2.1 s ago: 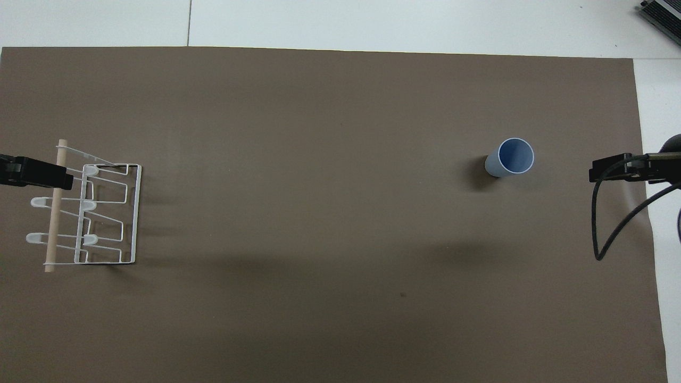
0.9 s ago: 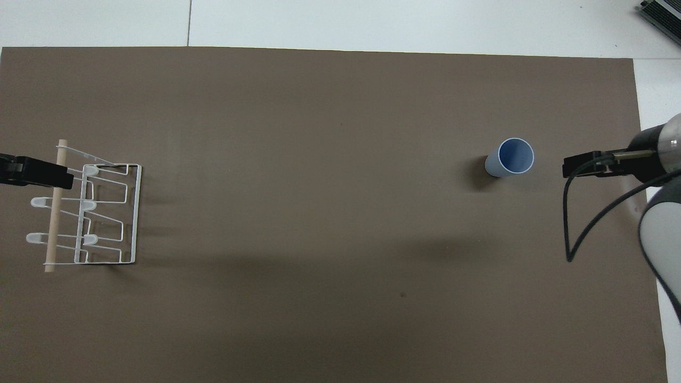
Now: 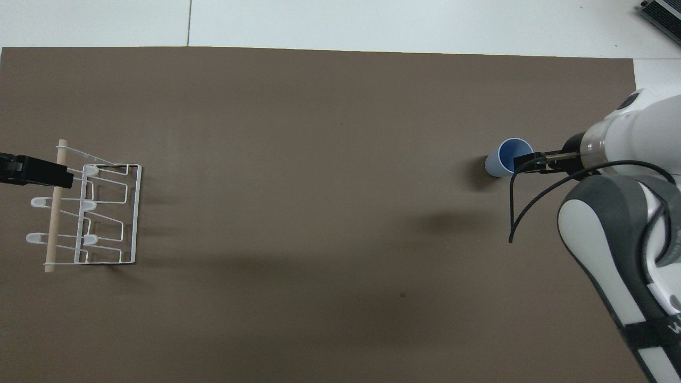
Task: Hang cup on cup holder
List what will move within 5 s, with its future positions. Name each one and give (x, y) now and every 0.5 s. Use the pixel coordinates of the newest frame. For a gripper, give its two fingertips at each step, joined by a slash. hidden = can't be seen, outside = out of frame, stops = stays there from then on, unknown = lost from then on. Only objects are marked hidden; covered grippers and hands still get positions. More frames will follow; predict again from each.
light blue cup: (511, 157) (511, 157) (511, 157) (511, 157) (519, 157) (551, 155) (533, 172) (426, 184) (329, 217) (239, 236) (245, 221)
robot's left gripper: (66, 181)/(5, 176) (65, 180)/(5, 176) (65, 180)/(4, 176) (65, 180)/(5, 176) (67, 181)/(6, 175) (68, 176)/(7, 170) (71, 172)/(10, 166) (94, 173)/(41, 162) (122, 191)/(84, 156) (159, 226)/(140, 176) (177, 271)/(170, 207)
robot's right gripper: (534, 162)/(494, 164) (516, 161)/(477, 164) (503, 165)/(468, 167) (487, 165)/(480, 166) (497, 158)/(495, 158) (540, 164)/(537, 165) (516, 176)/(513, 176) (404, 188)/(402, 188) (308, 219)/(306, 219) (212, 243)/(209, 243) (224, 223)/(221, 223)

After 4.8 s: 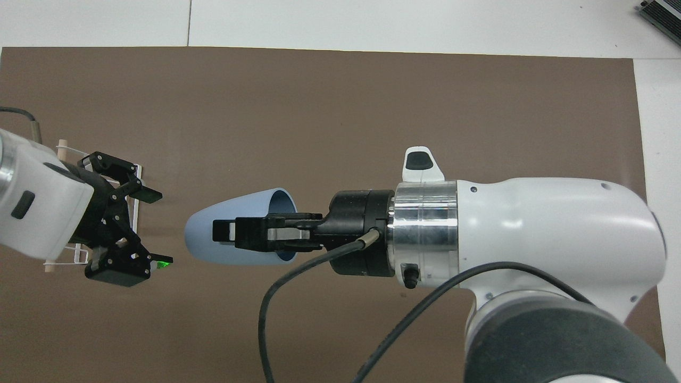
light blue cup: (243, 228) (250, 208) (251, 207) (251, 208) (250, 210) (251, 211) (253, 213) (252, 214) (197, 213) (143, 224) (100, 199)
robot's left gripper: (165, 259)/(155, 200) (202, 265)/(194, 198) (228, 248)/(216, 183) (241, 253)/(228, 186) (248, 257)/(235, 189) (252, 243)/(242, 190) (254, 244)/(243, 191) (252, 244)/(241, 192) (194, 239)/(184, 190) (129, 249)/(120, 204) (78, 221)/(69, 180)
robot's right gripper: (218, 232)/(215, 233) (227, 209)/(224, 209) (227, 209)/(225, 209) (227, 210)/(224, 210) (227, 210)/(224, 210) (226, 212)/(224, 212) (230, 211)/(221, 210) (252, 209)/(213, 206) (263, 197)/(226, 192) (360, 146)/(326, 142) (482, 108)/(447, 108)

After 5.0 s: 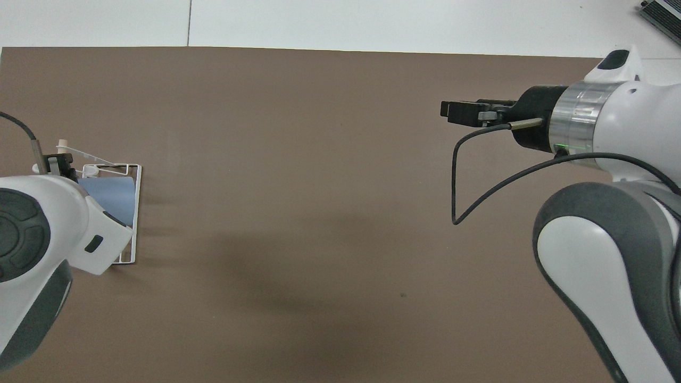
light blue cup: (103, 200) (66, 184) (46, 165) (49, 161) hidden hidden hidden hidden hidden (110, 176) (110, 176)
robot's left gripper: (80, 222)/(71, 181) (51, 209)/(45, 168) (34, 187)/(35, 146) (30, 182)/(32, 142) (34, 183)/(34, 144) (36, 179)/(37, 141) (40, 185)/(37, 135) (42, 192)/(33, 143) (84, 204)/(41, 168) (95, 214)/(41, 196) (97, 195)/(37, 186)
robot's right gripper: (475, 109)/(441, 109) (548, 121)/(510, 122) (589, 172)/(547, 168) (591, 181)/(536, 176) (594, 189)/(539, 187) (589, 189)/(534, 188) (594, 191)/(539, 189) (595, 190)/(540, 189) (601, 190)/(547, 188) stops

